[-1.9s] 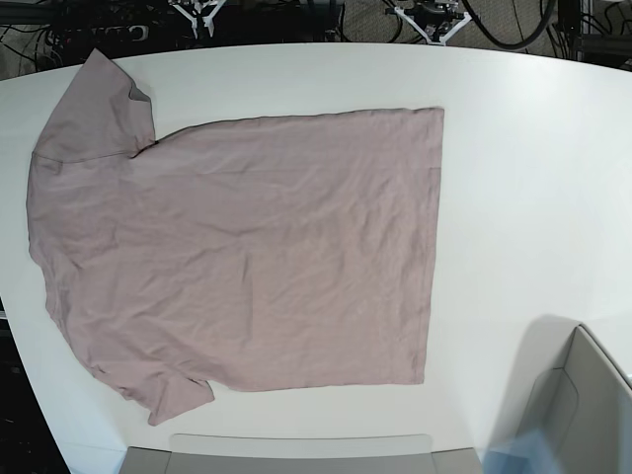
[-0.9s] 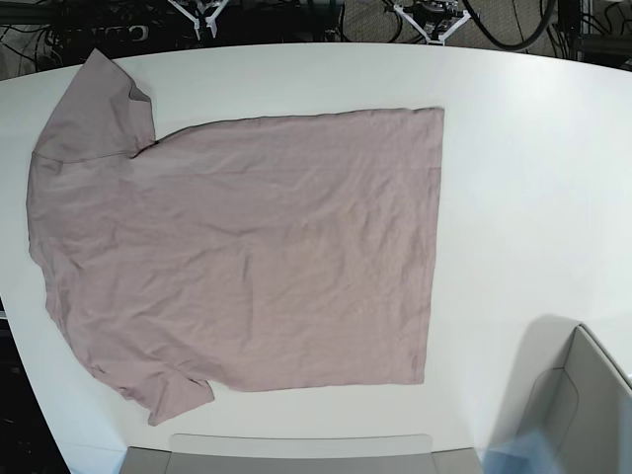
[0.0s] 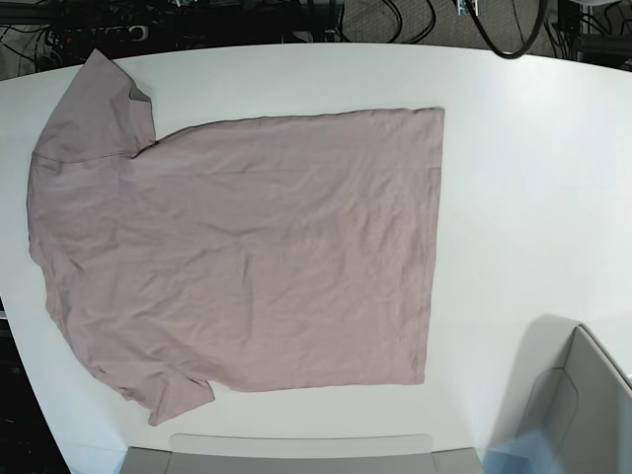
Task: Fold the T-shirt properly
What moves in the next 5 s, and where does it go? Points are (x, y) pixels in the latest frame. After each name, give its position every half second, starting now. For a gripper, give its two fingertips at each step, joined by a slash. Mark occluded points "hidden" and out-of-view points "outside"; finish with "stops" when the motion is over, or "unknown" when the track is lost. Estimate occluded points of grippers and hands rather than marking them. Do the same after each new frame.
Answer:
dusty pink T-shirt: (231, 249) (231, 249) (231, 249) (231, 249) (231, 249) (231, 249) (231, 249) (232, 250) (232, 250) (232, 250) (249, 237)
robot's left gripper: outside (496, 3)/(495, 3) (527, 83)/(527, 83) (507, 113)/(496, 113) (501, 108)/(491, 108) (490, 136)/(481, 135) (485, 148)/(475, 147) (479, 148)/(468, 147) (466, 139)/(452, 144) (431, 115)/(418, 119) (444, 127)/(443, 128)
robot's right gripper: outside (181, 3)/(180, 3) (161, 123)/(160, 123) (168, 150)/(158, 152) (126, 140)/(102, 136) (60, 93)/(46, 81) (62, 110)/(50, 96) (102, 122)/(92, 110) (99, 123)/(88, 111) (100, 123)/(89, 111) (103, 118)/(102, 118)

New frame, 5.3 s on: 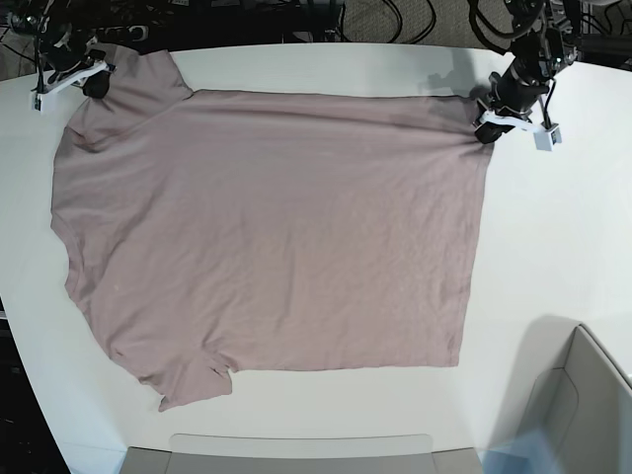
dusty pink T-shirt: (262, 228) (269, 238) (273, 258) (274, 269) (273, 274) (272, 276) (272, 276) (271, 274) (269, 249) (269, 219) (276, 188)
robot's left gripper: (479, 114)/(478, 115) (491, 141)/(491, 141) (487, 190)/(487, 191) (484, 225)/(483, 225) (478, 259)/(477, 259) (475, 259)/(468, 264) (466, 260)/(466, 260) (450, 232)/(449, 232) (453, 164)/(452, 164) (446, 102)/(445, 102) (466, 68)/(466, 68)
robot's right gripper: (99, 97)/(98, 97) (82, 141)/(81, 141) (98, 197)/(96, 197) (102, 239)/(101, 239) (108, 259)/(107, 259) (115, 263)/(96, 260) (96, 265)/(91, 264) (125, 233)/(124, 233) (112, 182)/(112, 182) (110, 161)/(110, 161) (118, 144)/(117, 144)

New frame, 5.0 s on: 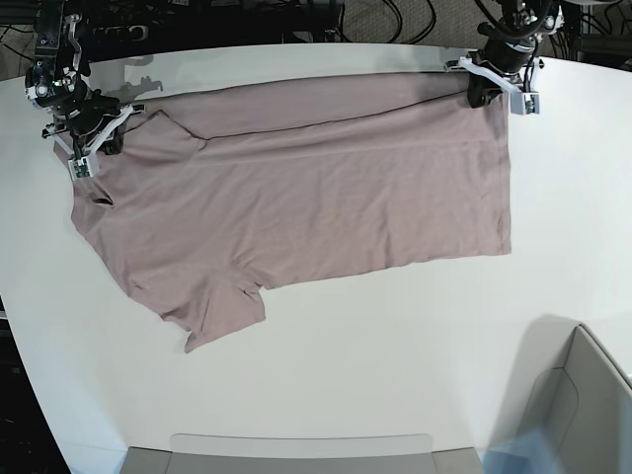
dusty pink T-shirt: (276, 188) (282, 184) (287, 182) (289, 181) (294, 177) stops
robot's left gripper: (466, 68)/(466, 68) (482, 80)/(481, 80) (491, 124)/(491, 124) (481, 148)/(481, 148) (480, 153)/(479, 153) (480, 161)/(479, 161) (479, 161)/(479, 161) (482, 187)/(482, 187) (493, 247)/(481, 248) (481, 238)/(474, 237) (506, 237)/(505, 237)
robot's right gripper: (118, 144)/(117, 144) (130, 140)/(129, 141) (95, 213)/(94, 213) (138, 255)/(137, 255) (123, 201)/(123, 201) (133, 288)/(110, 293) (164, 288)/(142, 293) (178, 283)/(159, 287) (172, 282)/(160, 284) (168, 282)/(156, 284) (165, 290)/(164, 290)

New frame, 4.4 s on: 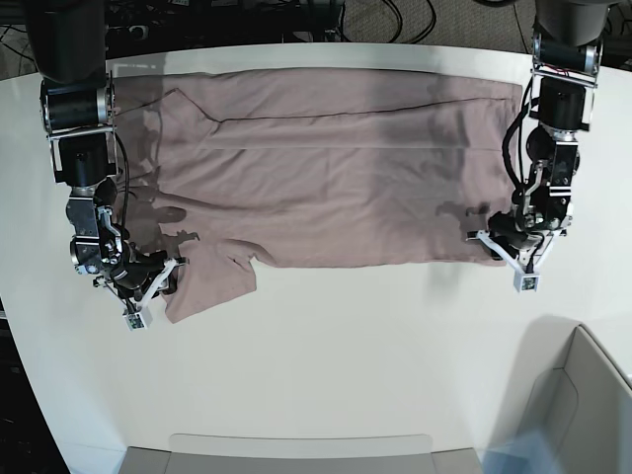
dusty pink T-shirt: (300, 175) (298, 177) (297, 174) (297, 164) (296, 152) (294, 140) (287, 137) (287, 137) (287, 137) (286, 139) (280, 145)
robot's left gripper: (492, 238)/(480, 237) (500, 237)/(499, 237) (503, 236)/(501, 236) (517, 228)/(515, 228) (519, 199)/(518, 199) (512, 164)/(510, 164) (508, 130)/(507, 130) (513, 123)/(502, 120) (516, 140)/(501, 137) (498, 121)/(484, 118) (482, 120)/(469, 117)
robot's right gripper: (167, 280)/(154, 283) (166, 285)/(164, 286) (148, 303)/(146, 303) (124, 278)/(122, 278) (114, 257)/(112, 257) (114, 213)/(112, 214) (114, 155)/(113, 156) (127, 148)/(103, 156) (129, 147)/(105, 155) (130, 151)/(106, 159) (134, 152)/(111, 162)

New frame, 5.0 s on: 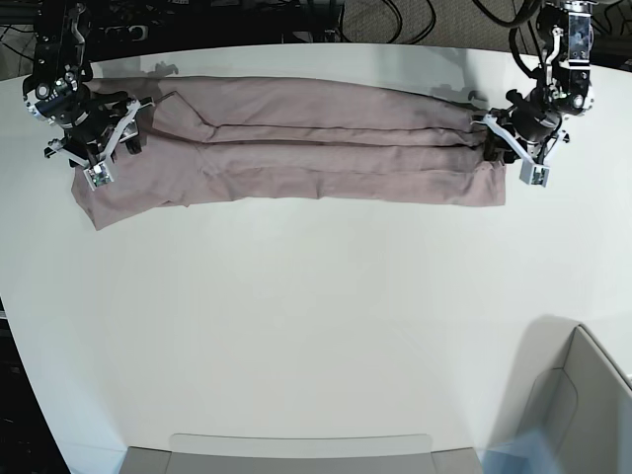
dusty pink T-shirt: (280, 145) (307, 147) (333, 148) (309, 147) (290, 146) (284, 146) (283, 146) (283, 146) (283, 146) (248, 158) (212, 169)
robot's left gripper: (482, 120)/(469, 117) (505, 127)/(502, 127) (551, 161)/(548, 160) (458, 140)/(455, 139) (363, 144)/(360, 142) (338, 148)/(335, 146) (341, 148)/(328, 143) (372, 145)/(371, 145) (370, 140)/(370, 140) (370, 134)/(370, 134) (370, 127)/(370, 127)
robot's right gripper: (134, 152)/(111, 162) (123, 170)/(99, 177) (116, 180)/(91, 186) (117, 178)/(93, 184) (126, 176)/(102, 181) (128, 175)/(103, 180) (130, 175)/(106, 180) (120, 169)/(103, 170) (167, 169)/(151, 170) (206, 170)/(198, 172) (129, 193)/(126, 193)

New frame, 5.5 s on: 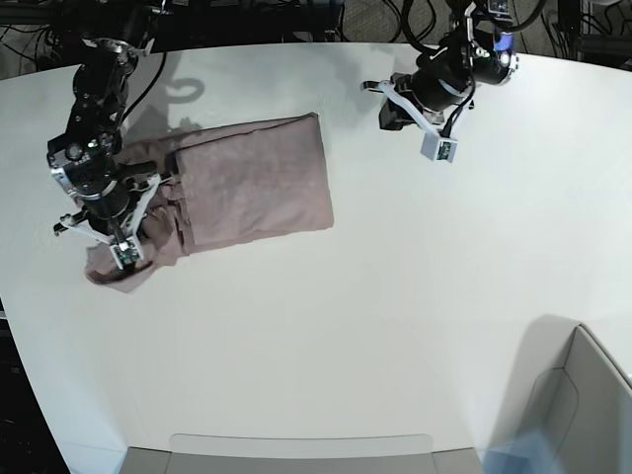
dusty pink T-shirt: (215, 193) (242, 191) (252, 189) (258, 187) (264, 186) (285, 207) (319, 240) (347, 246) (413, 253) (431, 253) (439, 253)
robot's left gripper: (378, 120)/(377, 120) (383, 117)/(383, 117) (383, 117)/(383, 117) (383, 117)/(383, 117) (288, 126)/(288, 126) (286, 130)/(286, 130) (368, 207)/(367, 207) (306, 243)/(305, 243) (391, 233)/(391, 233) (466, 235)/(466, 234) (477, 155)/(477, 155)
robot's right gripper: (134, 236)/(130, 238) (236, 229)/(233, 231) (295, 203)/(273, 224) (333, 213)/(300, 240) (178, 253)/(178, 253) (204, 201)/(204, 201) (236, 142)/(236, 142) (171, 155)/(171, 156) (156, 139)/(155, 140) (163, 140)/(162, 141) (170, 51)/(170, 51)

